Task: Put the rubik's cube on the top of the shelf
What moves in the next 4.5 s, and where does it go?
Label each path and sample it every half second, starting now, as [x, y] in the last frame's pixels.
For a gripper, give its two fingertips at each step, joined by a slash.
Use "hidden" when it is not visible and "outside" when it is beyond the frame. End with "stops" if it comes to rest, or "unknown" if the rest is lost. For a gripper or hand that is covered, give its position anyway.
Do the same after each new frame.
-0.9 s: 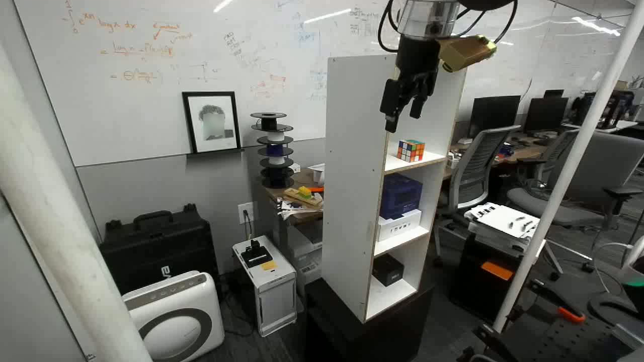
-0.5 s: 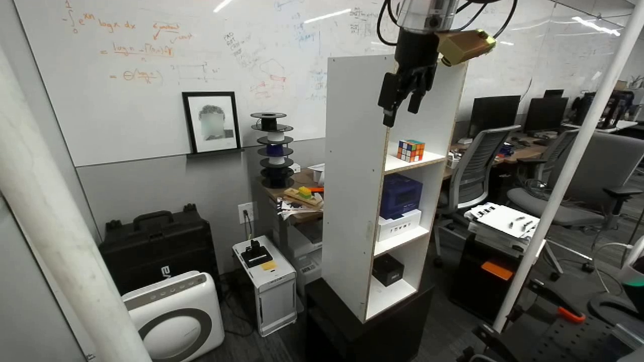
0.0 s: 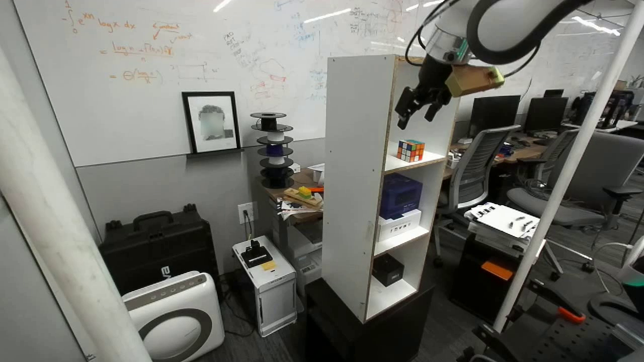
rubik's cube: [411, 151] [411, 151] [411, 151] [411, 151] [410, 148] [428, 132] [459, 89] [451, 36] [420, 44] [412, 47]
gripper: [425, 119]/[400, 127] [448, 148]/[424, 152] [432, 153]/[409, 155] [419, 152]/[399, 154] [413, 153]/[397, 153] [432, 136]/[415, 135] [471, 103]/[451, 103] [458, 36]/[438, 33] [424, 52]/[406, 49] [424, 50]/[396, 46]

